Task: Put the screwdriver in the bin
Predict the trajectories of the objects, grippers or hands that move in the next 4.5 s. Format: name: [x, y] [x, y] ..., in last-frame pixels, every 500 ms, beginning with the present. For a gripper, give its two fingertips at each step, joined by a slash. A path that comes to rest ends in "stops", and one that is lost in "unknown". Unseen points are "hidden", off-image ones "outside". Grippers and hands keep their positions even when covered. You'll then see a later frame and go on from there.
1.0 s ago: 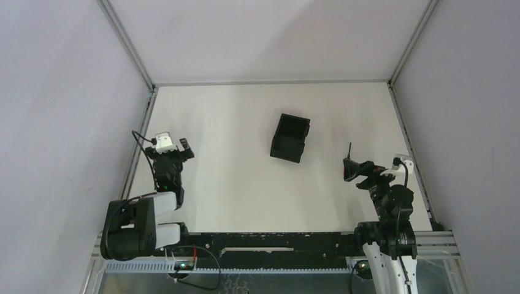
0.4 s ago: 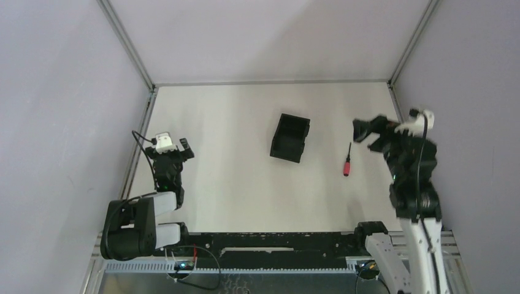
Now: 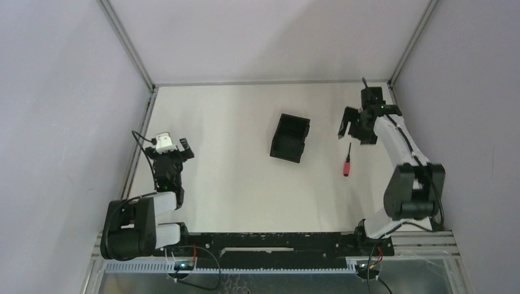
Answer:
red-handled screwdriver: [348, 161] [348, 161] [352, 152] [332, 135] [304, 127] [292, 135] [291, 144] stops
right gripper: [340, 136]/[361, 143] [342, 162]/[353, 164] [349, 152]/[355, 153] [330, 135]/[335, 135] [302, 127]/[307, 127] [289, 135]/[296, 134] [286, 135]/[299, 134] [300, 135]/[317, 135] [322, 163]/[337, 166] [328, 174]/[342, 179]

